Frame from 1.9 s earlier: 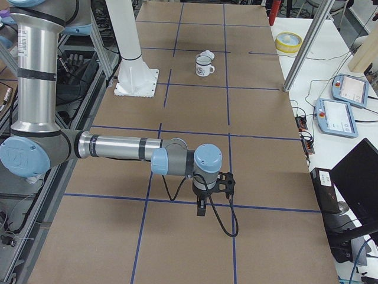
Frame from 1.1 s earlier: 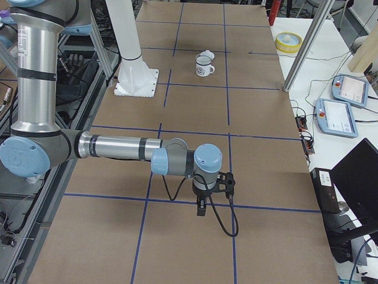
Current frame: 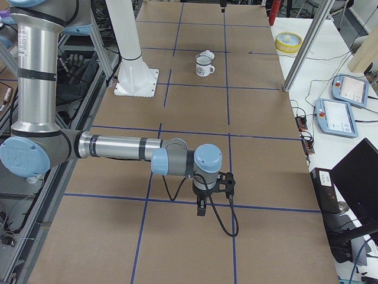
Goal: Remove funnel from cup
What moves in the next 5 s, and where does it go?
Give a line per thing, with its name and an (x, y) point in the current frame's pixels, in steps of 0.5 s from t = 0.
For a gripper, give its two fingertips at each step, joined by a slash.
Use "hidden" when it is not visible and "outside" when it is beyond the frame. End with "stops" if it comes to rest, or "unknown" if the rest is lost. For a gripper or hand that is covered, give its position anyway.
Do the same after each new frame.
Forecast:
clear funnel: (204, 61) (204, 61) (204, 61) (204, 61) (204, 61) (202, 62) (201, 60) (200, 56) (210, 45) (220, 35) (234, 37)
robot's left gripper: (223, 10)/(222, 15) (219, 26)/(217, 32) (215, 35)/(213, 42) (209, 50)/(209, 57) (202, 61)/(202, 69) (199, 66)/(199, 71) (199, 67)/(199, 68) (198, 61)/(198, 62) (202, 49)/(202, 49) (215, 32)/(216, 33) (240, 37)/(240, 37)

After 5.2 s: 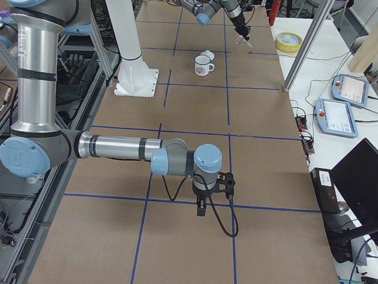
clear funnel: (243, 41) (241, 52) (240, 57) stops
robot's left gripper: (245, 42)/(246, 42) (242, 53)/(243, 53) (242, 56)/(243, 56) (239, 56)/(244, 55) (232, 51)/(239, 51) (222, 41)/(226, 44) (217, 38)/(219, 44) (212, 46)/(213, 53) (209, 51)/(210, 57) stops

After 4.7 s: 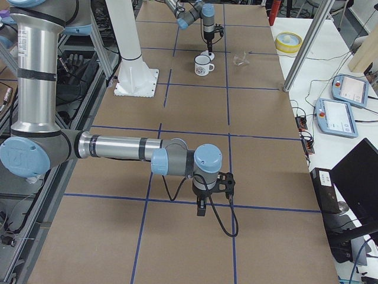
white lid with knob: (207, 56) (207, 56) (207, 56) (207, 53) (206, 51) (204, 49) (203, 47) (203, 50) (203, 54) (203, 57) (203, 57)
robot's left gripper: (208, 52)/(209, 57) (208, 52)/(208, 57) (207, 52)/(208, 56) (207, 52)/(207, 56) (206, 50)/(206, 52) (204, 37)/(204, 39) (202, 43)/(203, 46) (204, 50)/(205, 53) (204, 53)/(205, 56) stops

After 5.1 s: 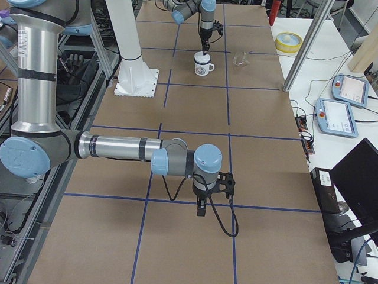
robot's left gripper: (203, 53)/(203, 56) (202, 53)/(203, 56) (202, 54)/(203, 57) (203, 54)/(203, 57) (202, 50)/(204, 58) (202, 49)/(204, 57) (202, 50)/(205, 57) (205, 56)/(208, 63) (205, 58)/(208, 65) (202, 60)/(205, 68) (203, 63)/(205, 70)

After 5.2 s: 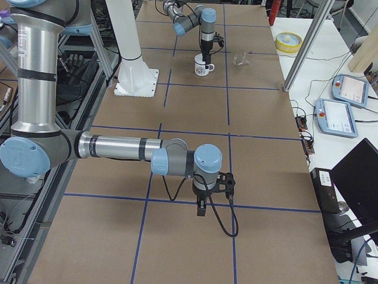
robot's left gripper: (203, 63)/(205, 70) (203, 59)/(206, 65) (215, 38)/(216, 43) (228, 21)/(227, 28) (231, 9)/(229, 15) (222, 0)/(220, 6) outside outside stops

